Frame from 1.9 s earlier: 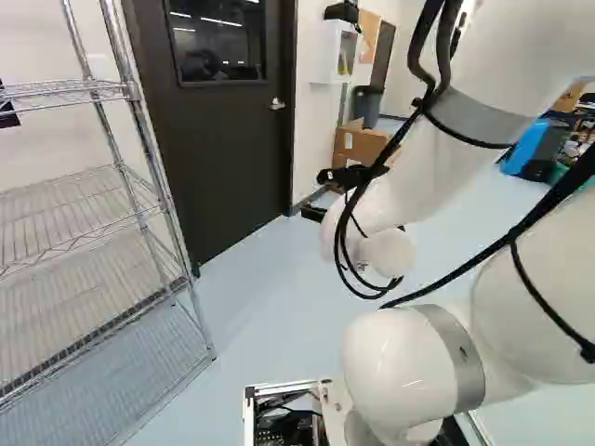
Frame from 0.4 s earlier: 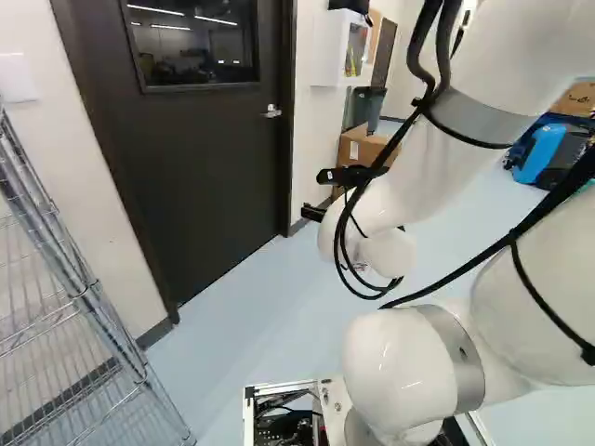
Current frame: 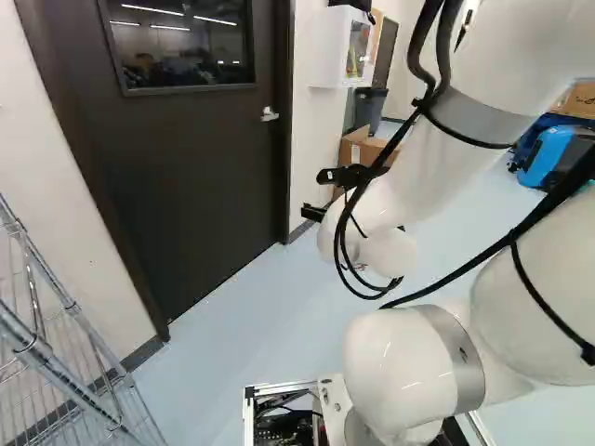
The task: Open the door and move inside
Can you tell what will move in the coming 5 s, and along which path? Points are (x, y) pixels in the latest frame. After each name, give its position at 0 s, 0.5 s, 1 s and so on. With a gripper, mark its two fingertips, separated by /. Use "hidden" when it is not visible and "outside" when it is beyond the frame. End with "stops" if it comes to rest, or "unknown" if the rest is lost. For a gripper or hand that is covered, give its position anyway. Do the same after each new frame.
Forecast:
dark door with window: (185, 127) (186, 134) (206, 136) (214, 142) (202, 151) (197, 156) stops
robot's right gripper: (308, 202)/(348, 200) (308, 202)/(348, 200) (308, 202)/(348, 200) (308, 202)/(348, 200) (308, 202)/(348, 200) (307, 199)/(347, 197) (306, 184)/(346, 183) (305, 170)/(344, 169) (304, 156)/(343, 156) (305, 145)/(344, 144) (304, 132)/(344, 132)

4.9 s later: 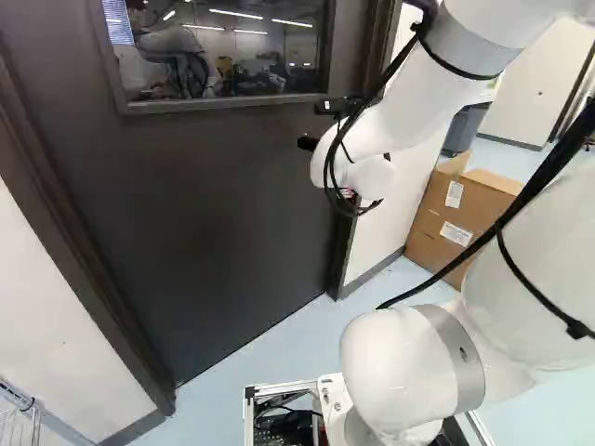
robot's right gripper: (304, 134)/(344, 134) (304, 126)/(343, 126) (300, 126)/(338, 126) (297, 130)/(334, 130) (296, 141)/(333, 140) (296, 151)/(332, 150) (296, 161)/(331, 160) (295, 170)/(330, 168) (297, 169)/(332, 168) (305, 165)/(342, 164) (306, 155)/(344, 154)

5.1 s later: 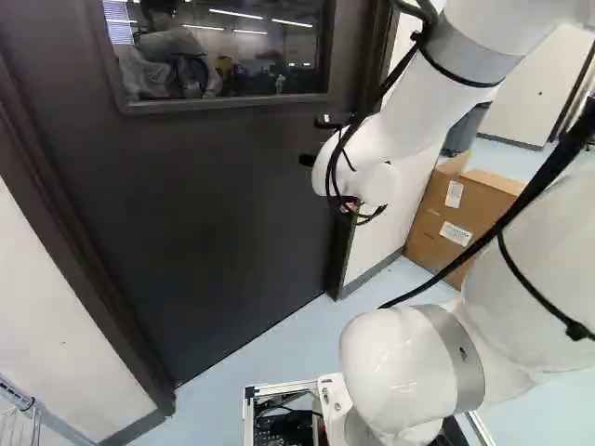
dark door with window: (197, 156) (197, 156) (197, 156) (197, 156) (197, 156) (197, 156) (196, 156) (195, 155) (194, 154) (190, 153) (186, 152)
robot's right gripper: (306, 153)/(345, 152) (307, 141)/(346, 141) (307, 132)/(346, 132) (308, 130)/(346, 130) (306, 135)/(343, 135) (304, 145)/(340, 145) (304, 155)/(339, 154) (303, 161)/(338, 160) (301, 158)/(335, 158) (297, 154)/(329, 153) (287, 150)/(318, 150)

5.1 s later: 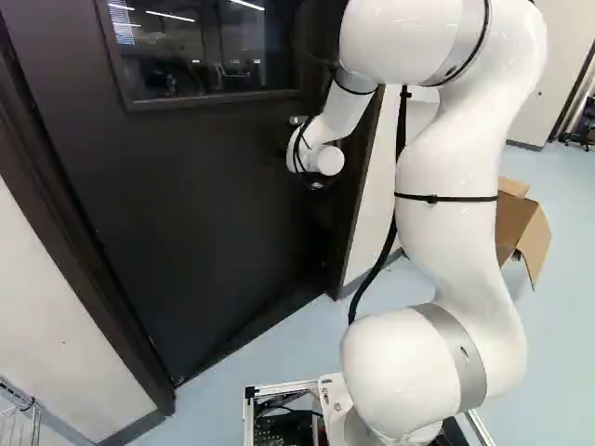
dark door with window: (185, 151) (181, 150) (178, 149) (178, 149) (178, 149) (175, 148) (170, 147) stops
robot's right gripper: (285, 150)/(316, 149) (276, 147)/(306, 146) (272, 146)/(301, 144) (272, 149)/(303, 148) (264, 152)/(295, 149) (251, 152)/(281, 148) (243, 149)/(272, 145) (239, 149)/(269, 144) (240, 153)/(271, 148) (244, 157)/(275, 151) (252, 160)/(284, 156)

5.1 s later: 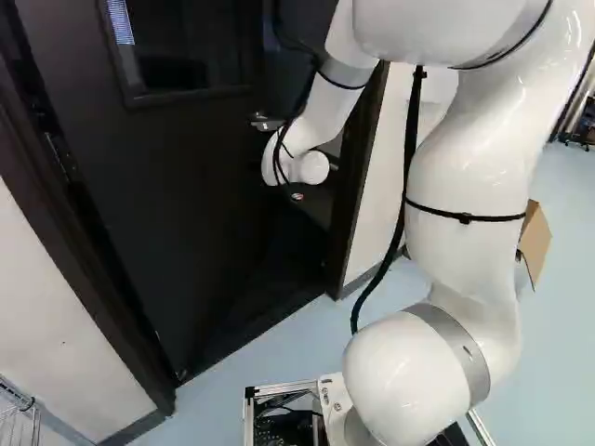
dark door with window: (166, 146) (166, 146) (166, 146) (166, 146) (166, 146) (165, 146) (164, 147) (185, 148) (197, 149) (206, 152) (217, 154)
robot's right gripper: (253, 161)/(286, 156) (264, 165)/(298, 161) (273, 170)/(308, 165) (278, 174)/(315, 168) stops

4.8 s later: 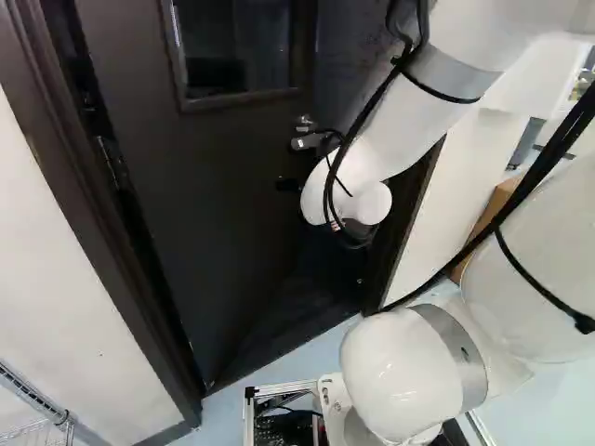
dark door with window: (216, 153) (218, 155) (221, 159) (222, 164) (221, 166) (221, 167) (213, 166) (202, 163) (191, 160) (181, 159) (174, 157)
robot's right gripper: (280, 177)/(317, 168) (280, 177)/(317, 168) (280, 177)/(317, 168) (280, 177)/(317, 168) (278, 176)/(315, 167) (276, 174)/(312, 166) (265, 171)/(300, 162) (252, 167)/(287, 159) (240, 164)/(273, 155) (227, 162)/(260, 152) (213, 161)/(245, 150)

